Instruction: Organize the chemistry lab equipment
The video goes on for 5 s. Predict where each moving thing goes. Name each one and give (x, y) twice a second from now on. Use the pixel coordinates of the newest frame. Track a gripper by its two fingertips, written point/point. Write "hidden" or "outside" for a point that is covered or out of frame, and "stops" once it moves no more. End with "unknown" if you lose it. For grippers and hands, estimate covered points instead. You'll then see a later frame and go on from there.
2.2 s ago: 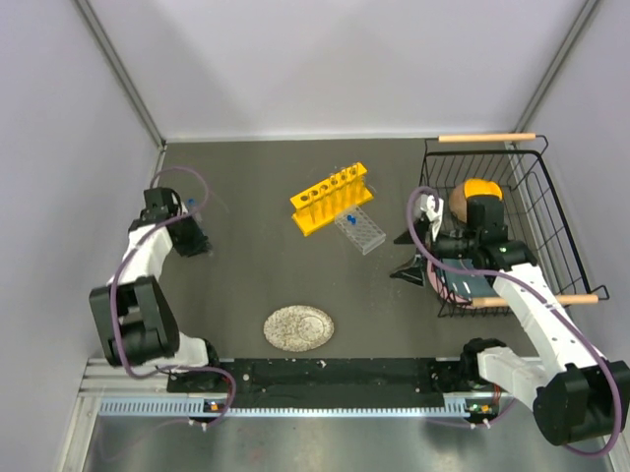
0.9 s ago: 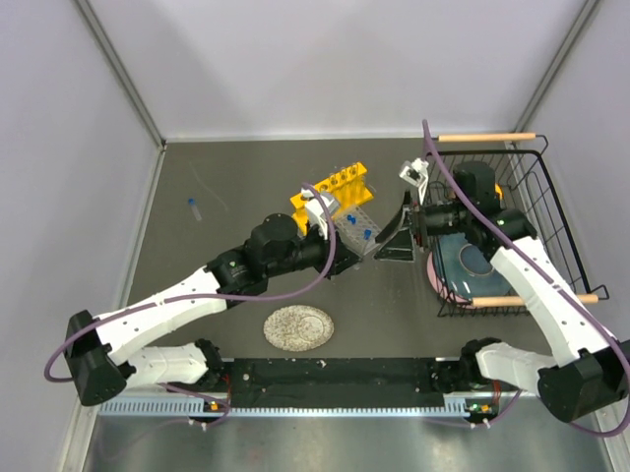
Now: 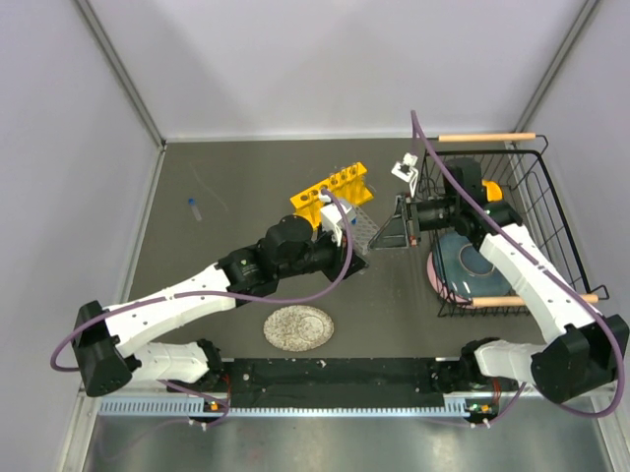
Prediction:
blue-capped test tube: (366, 256) (367, 252) (374, 220) (363, 224) (362, 227) stops
robot's left gripper: (367, 262)/(368, 263) (334, 243)/(362, 262) (244, 244)/(278, 245) (236, 248)/(269, 248) (232, 248)/(266, 247) (230, 248)/(265, 247) (232, 248)/(266, 247) (226, 248)/(258, 243) (204, 234)/(226, 217) (196, 218)/(205, 212) (192, 218)/(202, 214)
robot's right gripper: (368, 246)/(368, 245) (369, 238)/(369, 238) (372, 212)/(373, 211) (360, 218)/(361, 217) (358, 223)/(359, 222) (358, 230)/(361, 227) (359, 228)/(364, 224) (357, 240)/(367, 224) (371, 243)/(383, 218) (376, 253)/(385, 228) (378, 253)/(387, 228)

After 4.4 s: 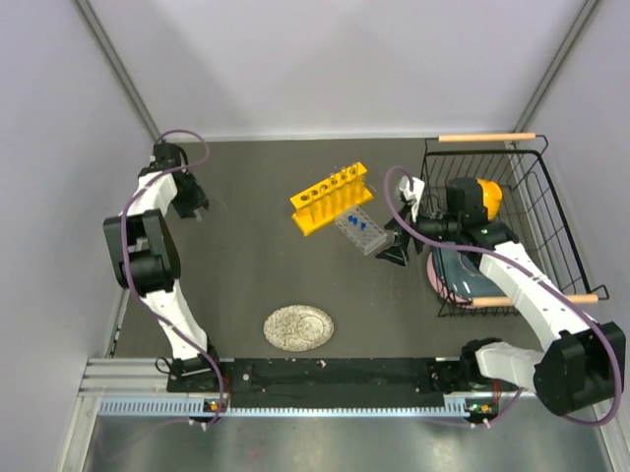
blue-capped test tube: (195, 209) (198, 216) (202, 222) (216, 229) (276, 242) (337, 255) (354, 258) (360, 257) (363, 244) (367, 230) (364, 233)
robot's left gripper: (195, 215)/(206, 209) (192, 220)/(202, 216) (196, 217)/(199, 216) (213, 236)/(213, 236) (275, 239)/(275, 239) (337, 265)/(337, 265) (358, 265)/(358, 265) (359, 266)/(359, 266) (300, 246)/(327, 258) (260, 255)/(290, 258) (256, 253)/(287, 255)
robot's right gripper: (375, 253)/(385, 228) (377, 253)/(387, 228) (378, 252)/(388, 228) (382, 254)/(391, 230) (384, 244)/(394, 218) (371, 245)/(373, 223) (360, 251)/(363, 239) (359, 246)/(359, 245) (364, 234)/(365, 233) (365, 223)/(366, 222) (362, 226)/(363, 225)

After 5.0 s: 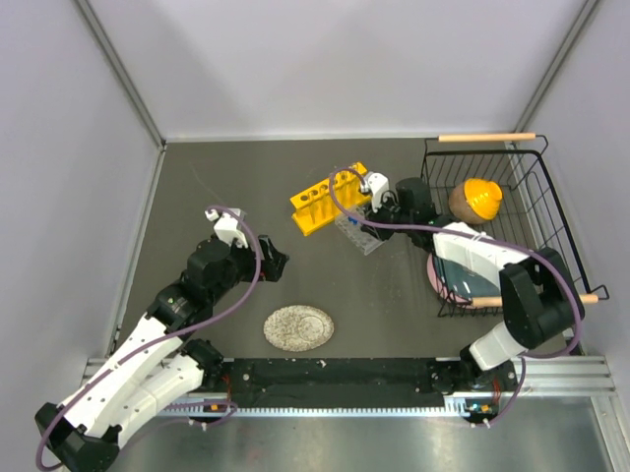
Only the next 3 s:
robot's left gripper: (256, 253)/(286, 255) (252, 254)/(283, 257) (250, 255)/(281, 257) (248, 255)/(279, 258) (240, 250)/(272, 253) (203, 209)/(241, 210) (178, 217)/(218, 219)
robot's right gripper: (362, 226)/(363, 226) (363, 227)/(364, 226) (366, 232)/(367, 231) (365, 238)/(368, 235) (366, 243)/(381, 225) (429, 174)/(465, 151) (463, 162)/(509, 151)

